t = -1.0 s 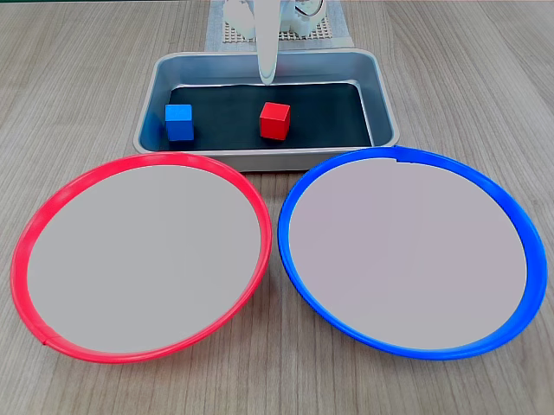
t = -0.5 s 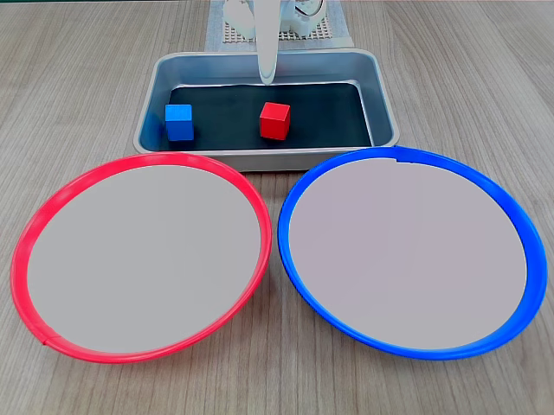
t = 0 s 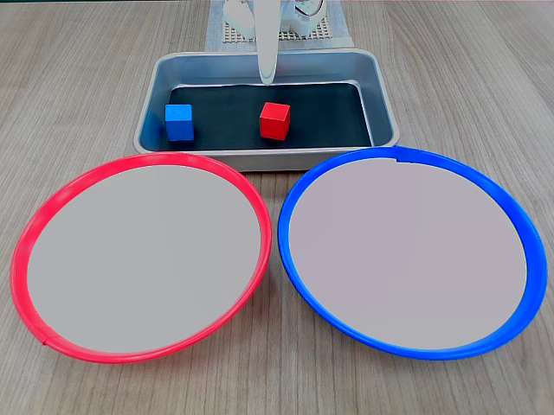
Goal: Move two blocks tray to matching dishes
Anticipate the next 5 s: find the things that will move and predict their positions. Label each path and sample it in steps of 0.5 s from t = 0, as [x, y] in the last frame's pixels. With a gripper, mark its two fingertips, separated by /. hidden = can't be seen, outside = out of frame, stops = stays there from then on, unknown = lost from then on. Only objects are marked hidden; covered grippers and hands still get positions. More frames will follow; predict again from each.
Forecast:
red block: [274, 121] [274, 121] [276, 117] [283, 98] [176, 213] [132, 280] stops
blue block: [179, 123] [179, 123] [179, 123] [179, 123] hidden hidden [179, 123] [248, 154] [316, 185] [384, 216] [415, 285]
white robot gripper: [267, 84]/[267, 79] [269, 55]/[269, 41] [271, 129]/[272, 109] [277, 112]/[278, 90] [165, 229]/[174, 198] [177, 175]/[183, 147] [183, 93]/[178, 71] [252, 140]/[245, 116] [321, 188]/[311, 160] [390, 236]/[377, 205] [425, 212]/[387, 197]

